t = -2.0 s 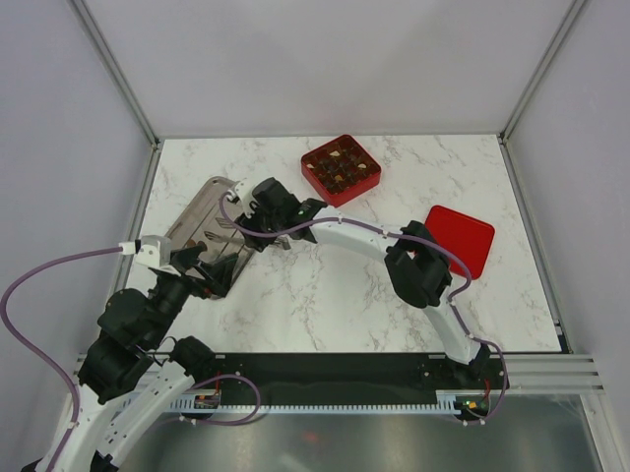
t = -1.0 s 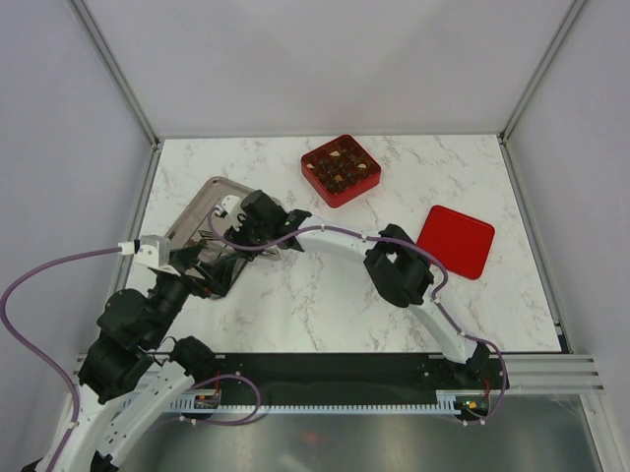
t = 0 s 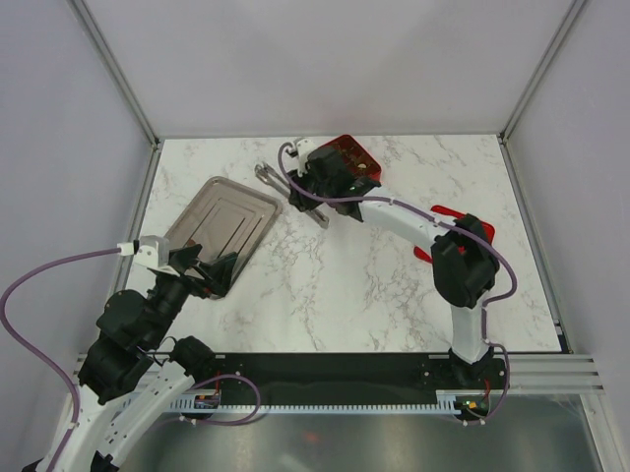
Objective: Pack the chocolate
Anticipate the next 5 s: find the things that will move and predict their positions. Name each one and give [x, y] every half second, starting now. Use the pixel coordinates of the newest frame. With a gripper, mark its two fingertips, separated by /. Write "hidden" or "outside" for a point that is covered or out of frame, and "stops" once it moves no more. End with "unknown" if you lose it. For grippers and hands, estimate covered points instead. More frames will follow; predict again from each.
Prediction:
metal tongs: [292, 196] [347, 189] [354, 202] [354, 203] [353, 199] [321, 196] [261, 219] [234, 244] [231, 250] [235, 249] [245, 243]
dark chocolate piece: [262, 172] [328, 162] [336, 179] [335, 183] [335, 186] [335, 186] hidden [335, 186] stops
brown chocolate piece: [191, 243] [191, 243] [191, 243] [191, 243] [191, 243] [191, 243] [191, 243] [191, 243] [192, 241] [199, 235] [213, 225]
robot's right gripper: [292, 200]/[300, 195] [350, 193]/[360, 191] [352, 205]/[362, 202] [350, 207]/[362, 204] [349, 205]/[362, 202] [327, 196]/[340, 191] [250, 240]/[261, 229] [233, 254]/[242, 243] [229, 261]/[237, 250] [233, 256]/[240, 248] [244, 241]/[251, 235]

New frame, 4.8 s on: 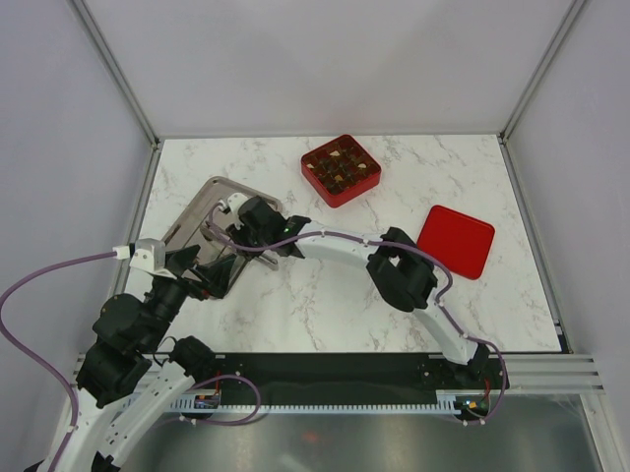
metal tongs: [240, 247] [257, 234] [273, 221] [280, 223] [282, 222] [337, 182] [356, 188] [364, 193] [363, 189] [317, 201] [255, 226]
brown chocolate piece: [207, 228] [226, 218] [246, 208] [253, 206] [255, 204] [315, 153] [339, 164] [349, 175] [349, 178] hidden [349, 178]
robot's right gripper: [240, 251]/[247, 244] [262, 224]/[270, 218] [274, 225]/[285, 216] [278, 231]/[288, 223] [281, 226]/[288, 222] [335, 180]/[343, 178] [359, 198]/[368, 196] [361, 202]/[371, 200] [358, 198]/[371, 196] [316, 204]/[327, 200] [251, 234]/[259, 225]

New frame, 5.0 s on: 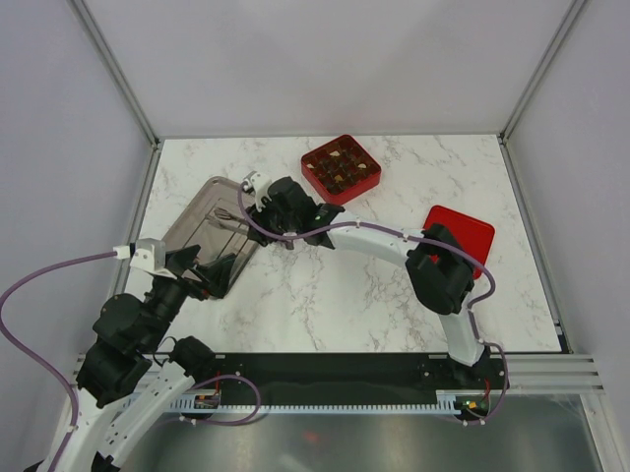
metal tongs: [250, 228] [233, 253] [238, 258] [247, 263] [254, 243] [297, 209] [361, 191] [378, 190] [378, 186] [369, 180] [296, 206]
brown chocolate piece: hidden hidden hidden [211, 248] [216, 225] [265, 186] [337, 164] [360, 168] [360, 171] [360, 171] hidden
robot's right gripper: [249, 236]/[257, 228] [230, 264]/[238, 250] [226, 271]/[234, 257] [245, 271]/[251, 261] [256, 246]/[262, 239] [299, 212]/[307, 207] [371, 191]/[381, 189] [374, 196]/[385, 194] [372, 193]/[386, 190] [368, 186]/[380, 183] [281, 208]/[293, 200]

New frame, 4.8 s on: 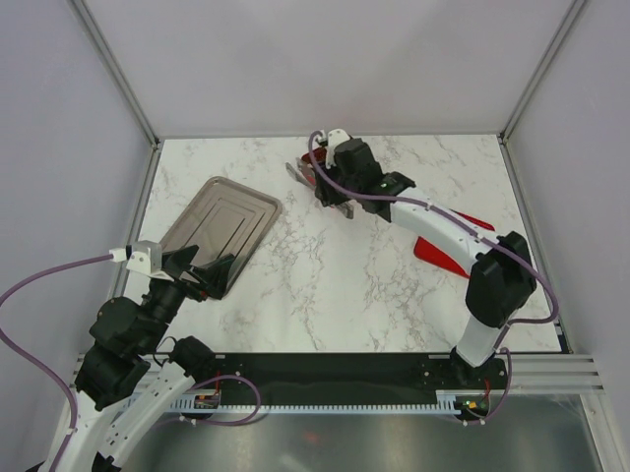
metal tongs: [321, 190] [245, 240] [219, 254] [217, 256] [218, 257] [238, 248] [283, 216] [346, 185] [380, 179] [382, 183] [382, 185]
brown chocolate piece: hidden hidden hidden hidden hidden [213, 218] [259, 186] [331, 153] [371, 148] [373, 158] [372, 166]
robot's right gripper: [316, 194]/[328, 189] [241, 246]/[250, 236] [213, 264]/[223, 253] [209, 262]/[221, 252] [211, 273]/[223, 264] [235, 266]/[242, 261] [273, 220]/[280, 217] [356, 173]/[364, 173] [376, 181]/[384, 181] [378, 188]/[386, 188] [378, 191]/[388, 192]

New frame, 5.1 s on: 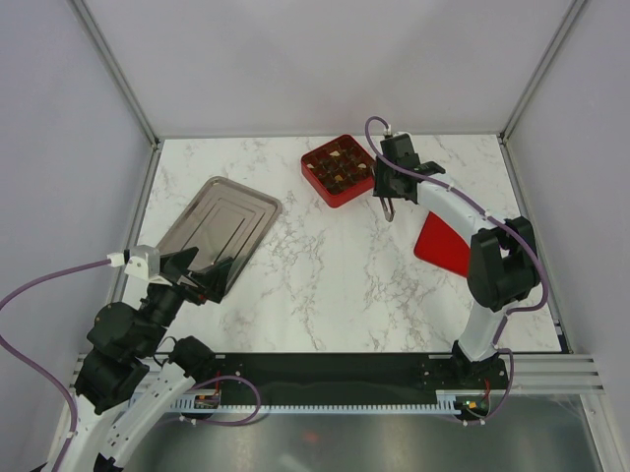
metal tongs: [382, 186] [382, 184] [369, 234] [358, 265] [353, 275] stops
robot's left gripper: [197, 247]/[230, 256] [197, 247]/[230, 256] [201, 246]/[234, 255] [208, 245]/[241, 253] [209, 245]/[242, 253] [209, 245]/[242, 253] [211, 245]/[243, 254] [211, 245]/[243, 254] [216, 245]/[249, 253] [216, 239]/[249, 246] [235, 236]/[267, 239]
robot's right gripper: [377, 191]/[389, 192] [377, 190]/[389, 191] [363, 224]/[375, 223] [350, 269]/[365, 266] [345, 281]/[365, 279] [341, 273]/[371, 272] [401, 223]/[415, 228] [416, 235]/[423, 238] [414, 234]/[414, 234] stops

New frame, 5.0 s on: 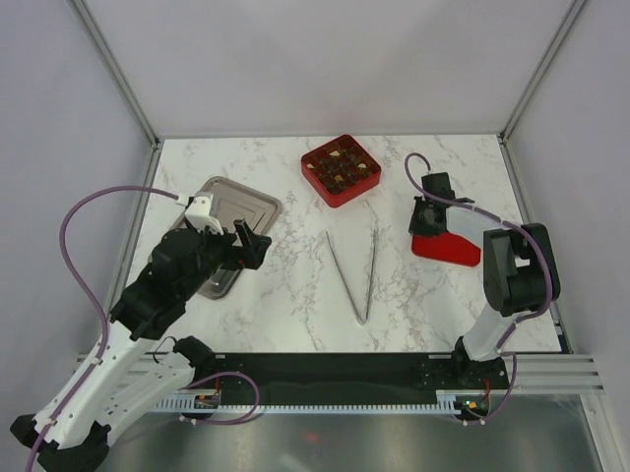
red square lid: [449, 238] [389, 194] [355, 194] [337, 204] [336, 207] [336, 209] [336, 211] [337, 208] [332, 169] [337, 140] [332, 143]
robot's left gripper: [237, 236]/[269, 238] [271, 207]/[301, 208] [283, 177]/[303, 170] [297, 189]/[314, 181] [306, 195]/[307, 194] [304, 200]/[305, 199] [302, 200]/[303, 199] [301, 199]/[302, 198] [263, 165]/[280, 148] [247, 168]/[267, 152] [272, 169]/[285, 159]
robot's right gripper: [413, 233]/[413, 233] [370, 200]/[370, 200] [337, 206]/[337, 206] [317, 218]/[317, 218] [312, 228]/[312, 228] [301, 243]/[320, 224] [318, 243]/[328, 229] [325, 237]/[327, 234] [337, 200]/[341, 197] [351, 146]/[353, 145] [355, 137]/[356, 138]

